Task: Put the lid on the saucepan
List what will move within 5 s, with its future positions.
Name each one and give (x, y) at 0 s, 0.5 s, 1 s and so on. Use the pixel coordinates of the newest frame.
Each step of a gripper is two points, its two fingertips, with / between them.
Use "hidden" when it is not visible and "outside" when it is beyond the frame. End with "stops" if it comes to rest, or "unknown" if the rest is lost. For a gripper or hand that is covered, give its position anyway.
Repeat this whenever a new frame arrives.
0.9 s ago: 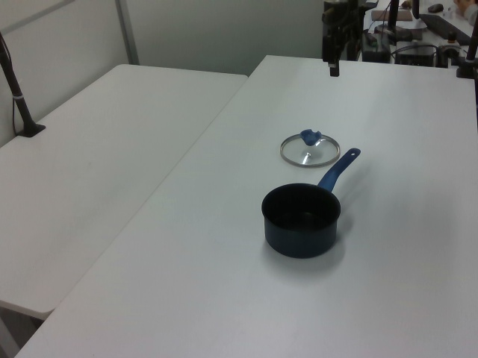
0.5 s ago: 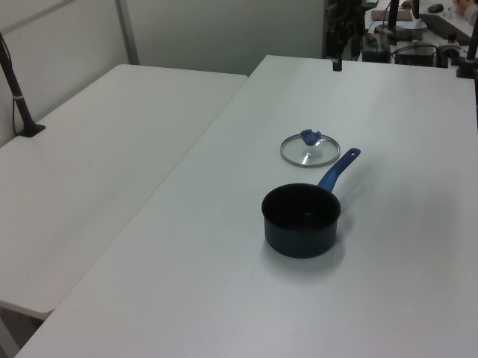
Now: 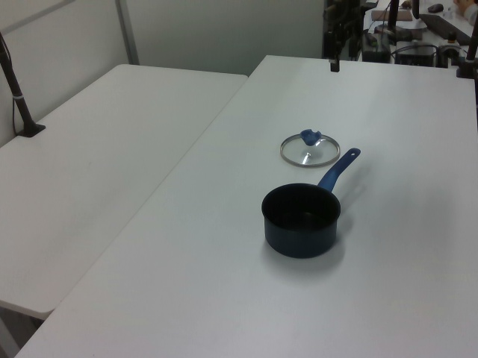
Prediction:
glass lid with blue knob: (310, 148) (310, 148) (310, 148) (310, 148) (310, 148) (310, 149) (310, 141) (310, 126) (303, 135) (297, 170) (299, 193)
gripper: (353, 58)/(336, 72) (343, 72)/(327, 86) (329, 108)/(315, 124) (320, 126)/(307, 142) (317, 133)/(305, 149) (315, 138)/(307, 148) (315, 135)/(307, 145) (320, 105)/(312, 114) (307, 122)/(300, 132) (301, 158)/(295, 172) (303, 177)/(298, 193)

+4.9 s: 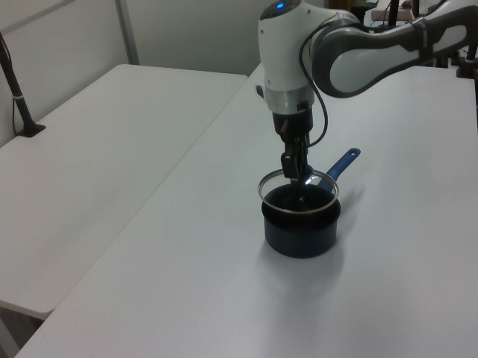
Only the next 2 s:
glass lid with blue knob: (298, 189) (300, 203) (300, 206) stops
gripper: (302, 172)/(297, 187) (304, 186)/(299, 203) (303, 190)/(299, 207) (303, 177)/(293, 204) (304, 114)/(288, 134)

